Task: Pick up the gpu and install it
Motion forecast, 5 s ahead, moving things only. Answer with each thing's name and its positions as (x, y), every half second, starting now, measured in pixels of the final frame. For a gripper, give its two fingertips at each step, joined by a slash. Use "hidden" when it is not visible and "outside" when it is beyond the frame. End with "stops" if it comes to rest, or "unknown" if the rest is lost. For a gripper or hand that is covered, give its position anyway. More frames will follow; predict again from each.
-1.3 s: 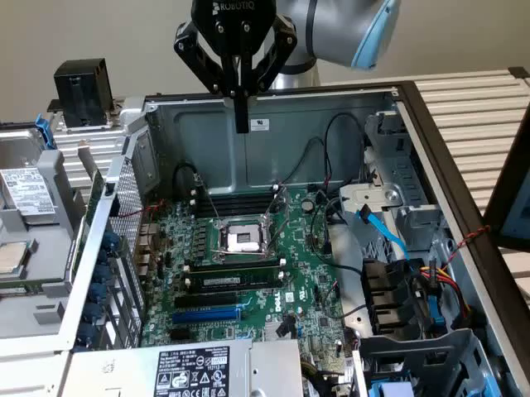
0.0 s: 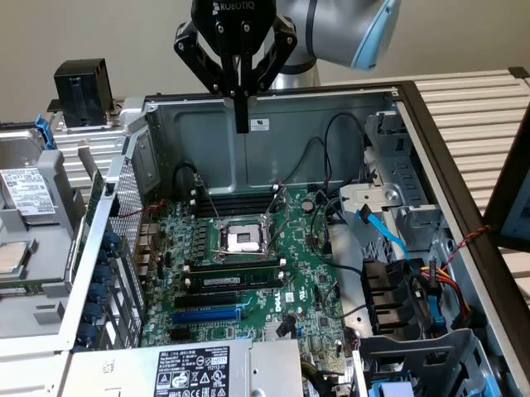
black Robotiq gripper: (239, 132)/(246, 132) (236, 133)/(243, 133) (233, 133)/(239, 133) (229, 134)/(236, 134) (214, 135)/(221, 135) (196, 137)/(203, 137) (178, 139)/(184, 138) (160, 141)/(166, 140) (143, 142)/(149, 142) (125, 144)/(132, 143) (107, 146)/(113, 145)

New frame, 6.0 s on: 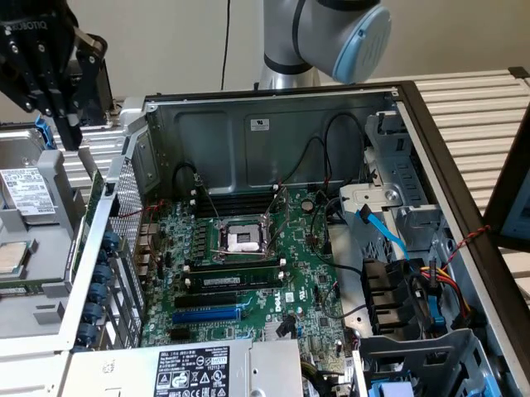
black Robotiq gripper: (70, 150)/(76, 149) (56, 151)/(62, 149) (46, 151)/(52, 149) (41, 150)/(48, 148) (37, 148)/(44, 147) (34, 147)/(41, 146) (34, 147)/(41, 146) (33, 146)/(39, 145) (31, 146)/(38, 144) (30, 149)/(37, 147) (28, 153)/(37, 150)

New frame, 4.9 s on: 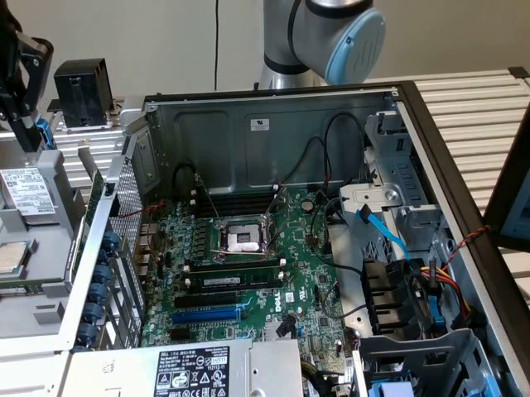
black Robotiq gripper: (29, 151)/(36, 149) (26, 158)/(40, 155) (23, 165)/(45, 161) (21, 171)/(50, 167) (23, 173)/(52, 170) (25, 182)/(53, 178) (27, 188)/(55, 184) (29, 191)/(58, 187) (31, 196)/(63, 191) (34, 201)/(67, 196) (36, 206)/(68, 201)

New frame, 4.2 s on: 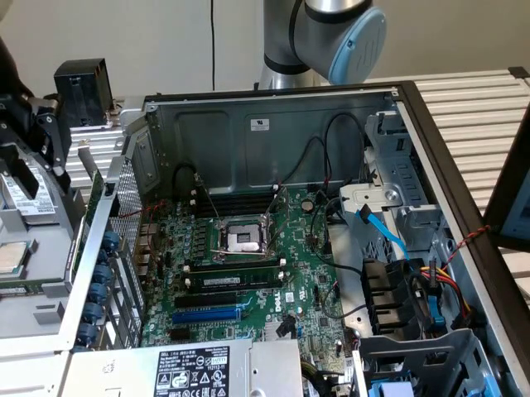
black Robotiq gripper: (32, 198)/(65, 193) (35, 203)/(67, 198) (37, 208)/(69, 203) (40, 214)/(71, 209) (42, 219)/(73, 214) (47, 226)/(77, 221) (52, 232)/(82, 227) (56, 237)/(86, 232) (58, 237)/(87, 232) stops

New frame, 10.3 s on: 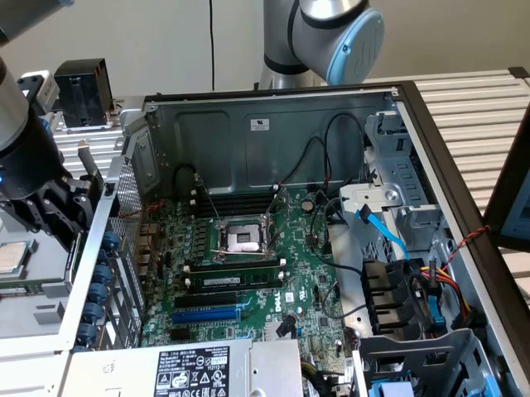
black Robotiq gripper: (69, 251)/(86, 246) (69, 251)/(86, 246) (69, 251)/(86, 246) (71, 250)/(85, 245) (72, 249)/(84, 245) (73, 248)/(84, 245) (75, 247)/(83, 245) (75, 246)/(82, 243) (75, 245)/(82, 242) (73, 240)/(80, 238) (70, 236)/(78, 233)

